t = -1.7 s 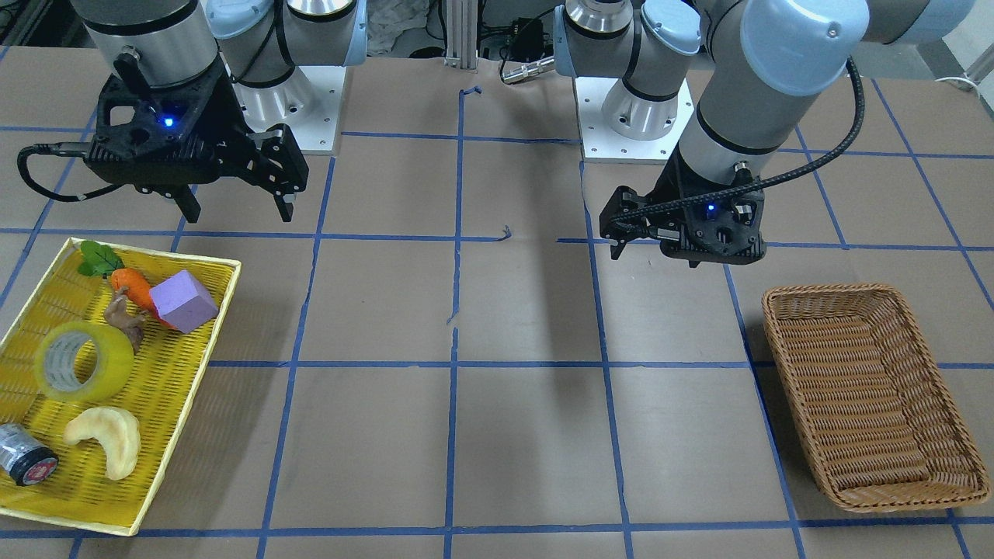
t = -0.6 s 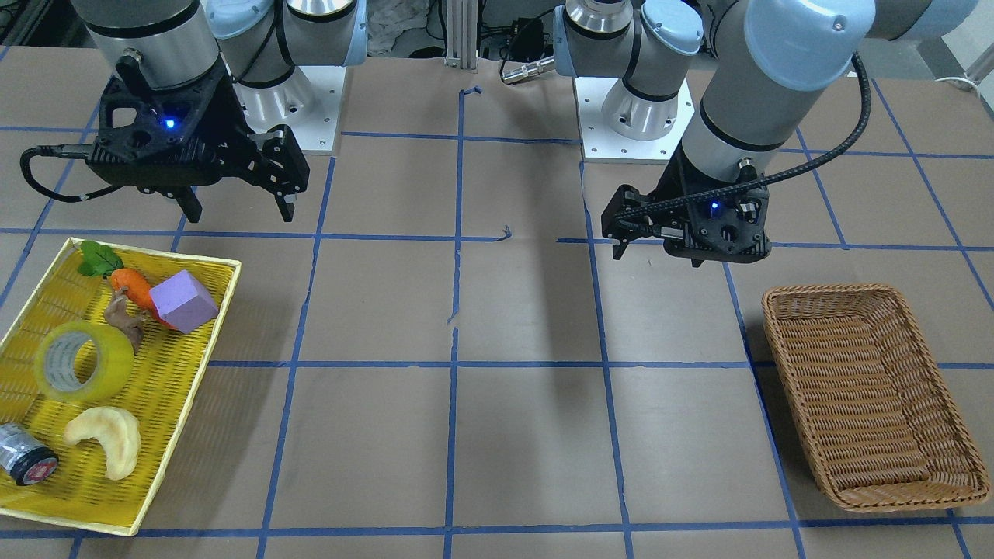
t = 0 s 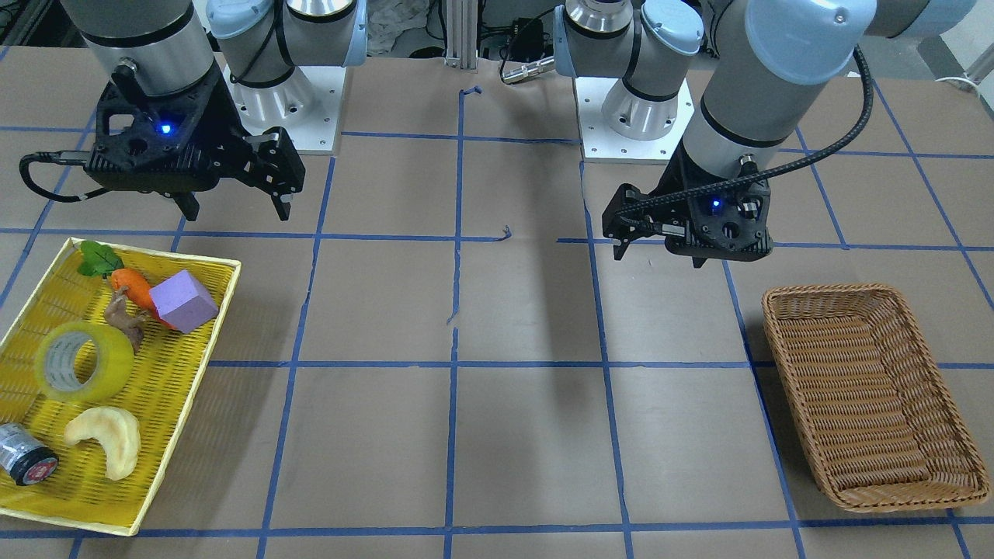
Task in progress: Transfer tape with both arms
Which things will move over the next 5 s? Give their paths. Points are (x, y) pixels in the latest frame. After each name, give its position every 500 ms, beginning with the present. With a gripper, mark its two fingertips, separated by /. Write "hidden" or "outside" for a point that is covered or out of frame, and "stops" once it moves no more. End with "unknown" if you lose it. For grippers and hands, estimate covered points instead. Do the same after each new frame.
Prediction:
yellow tape roll: (84, 360) (84, 360) (84, 360) (84, 360) (84, 360) (84, 360) (84, 360) (73, 357) (97, 356) (210, 365) (322, 373)
robot's right gripper: (284, 215)/(200, 215) (284, 215)/(200, 216) (270, 218)/(186, 218) (159, 250)/(78, 255) (121, 306)/(51, 330) (129, 332)/(68, 356) (134, 332)/(84, 352) (119, 340)/(103, 346) (92, 340)/(76, 346) (159, 343)/(141, 350) (350, 356)/(334, 361)

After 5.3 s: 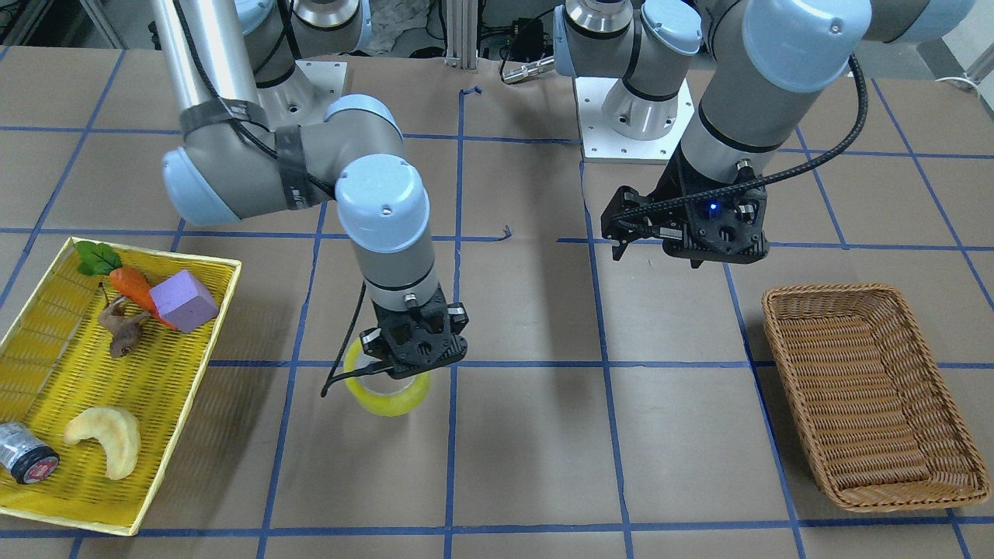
yellow tape roll: (387, 377) (423, 372) (449, 368) (449, 368) (449, 368) (449, 368) (449, 368) (449, 368) (449, 368) (456, 368) (506, 365)
robot's left gripper: (689, 262)/(618, 256) (689, 263)/(618, 256) (689, 263)/(618, 257) (697, 265)/(626, 259) (700, 266)/(630, 260) (695, 266)/(626, 260) (606, 292)/(541, 288) (528, 330)/(468, 326) (513, 360)/(457, 356) (503, 373)/(464, 370) (507, 366)/(494, 364)
robot's right gripper: (426, 357)/(411, 362) (482, 354)/(469, 359) (489, 353)/(471, 359) (486, 327)/(425, 345) (366, 254)/(289, 263) (288, 213)/(206, 216) (277, 207)/(191, 209) stops

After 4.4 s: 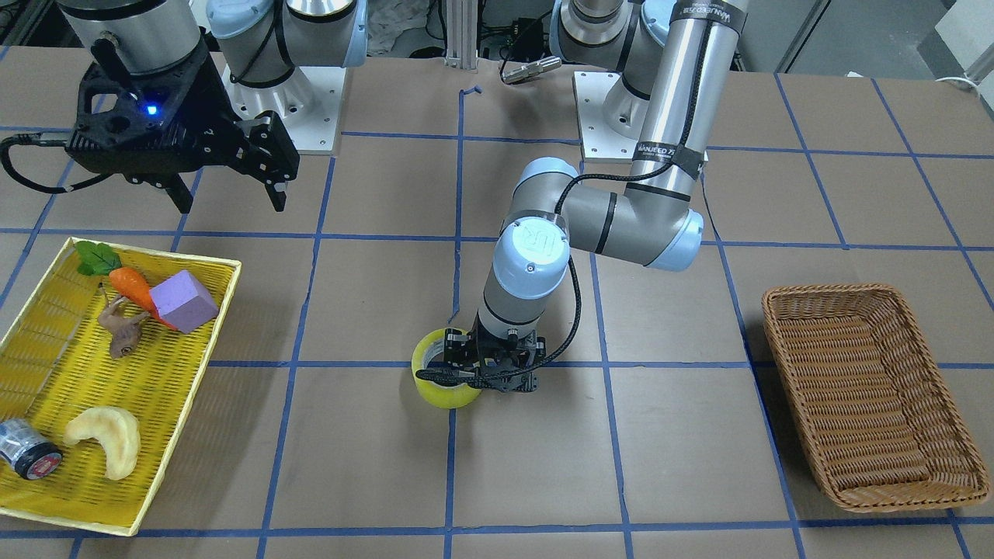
yellow tape roll: (449, 368) (499, 365) (548, 363) (684, 359) (810, 358) (824, 360) (839, 362) (842, 366) (845, 370) stops
robot's left gripper: (505, 373)/(462, 369) (499, 366)/(486, 365) (604, 369)/(590, 367) (759, 372)/(745, 372) (860, 360)/(845, 359) (877, 357)/(864, 356) (874, 373)/(861, 372) (906, 379)/(879, 378) (882, 360)/(820, 363) (757, 307)/(695, 308) (713, 251)/(644, 248)

